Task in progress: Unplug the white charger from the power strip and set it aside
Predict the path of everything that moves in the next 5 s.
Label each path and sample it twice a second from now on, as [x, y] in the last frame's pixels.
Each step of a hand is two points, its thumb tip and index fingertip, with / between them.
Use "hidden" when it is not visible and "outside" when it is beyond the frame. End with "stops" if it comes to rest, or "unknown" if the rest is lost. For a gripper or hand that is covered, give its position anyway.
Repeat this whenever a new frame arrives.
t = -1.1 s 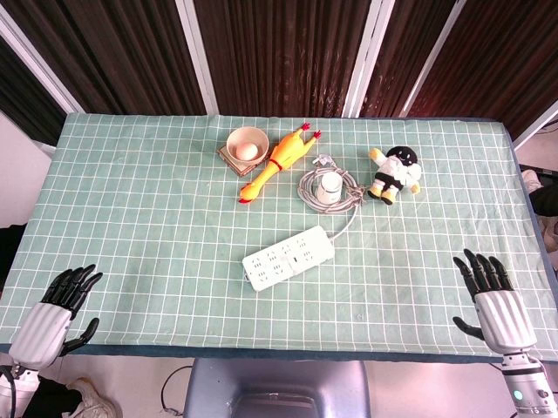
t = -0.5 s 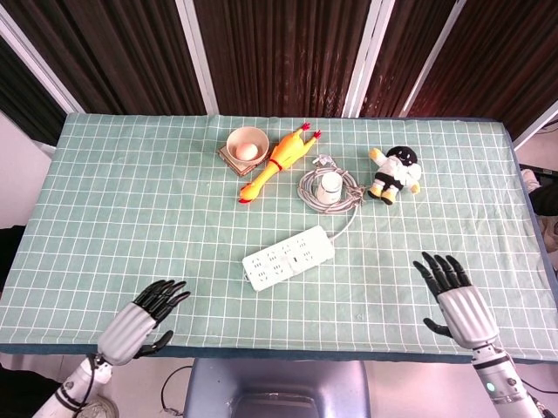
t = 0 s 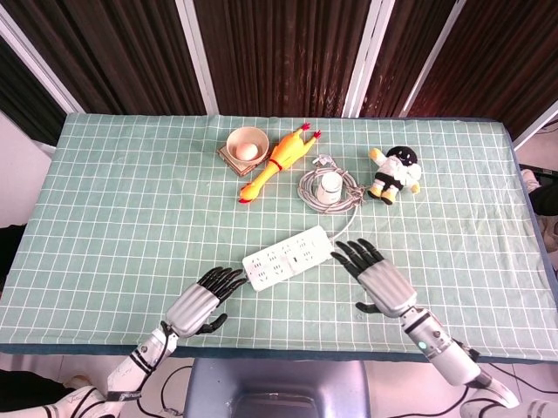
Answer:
left robot hand: [226, 315]/[247, 280] [244, 313]/[266, 280] [250, 316]/[272, 282] [253, 314]/[274, 281] [257, 308]/[278, 276] stops
right robot hand: [357, 305]/[331, 253] [321, 304]/[294, 254] [302, 294]/[274, 246] [296, 293]/[268, 247] [295, 292]/[268, 246] [296, 284]/[273, 246] [299, 275]/[280, 241] [297, 272]/[283, 245] stops

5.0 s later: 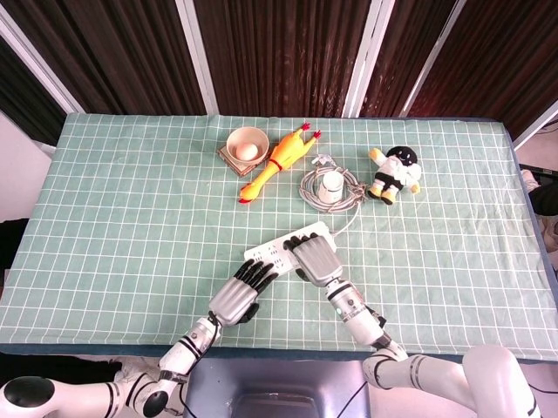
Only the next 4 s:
white charger: [296, 256] [295, 255] [295, 253] [298, 253] [310, 244] hidden hidden [359, 283] [359, 283]
left robot hand: [257, 305]/[278, 274] [257, 305]/[278, 276] [257, 306]/[277, 279] [258, 307]/[279, 279] [257, 308]/[276, 273] [237, 292]/[255, 255] [225, 295]/[242, 259] [195, 297]/[212, 260] [160, 304]/[174, 265]
right robot hand: [296, 270]/[284, 246] [296, 270]/[286, 244] [296, 269]/[287, 242] [299, 268]/[290, 241] [320, 260]/[310, 234] [360, 271]/[349, 253] [370, 287]/[352, 261] [402, 298]/[382, 252] [443, 309]/[434, 251]

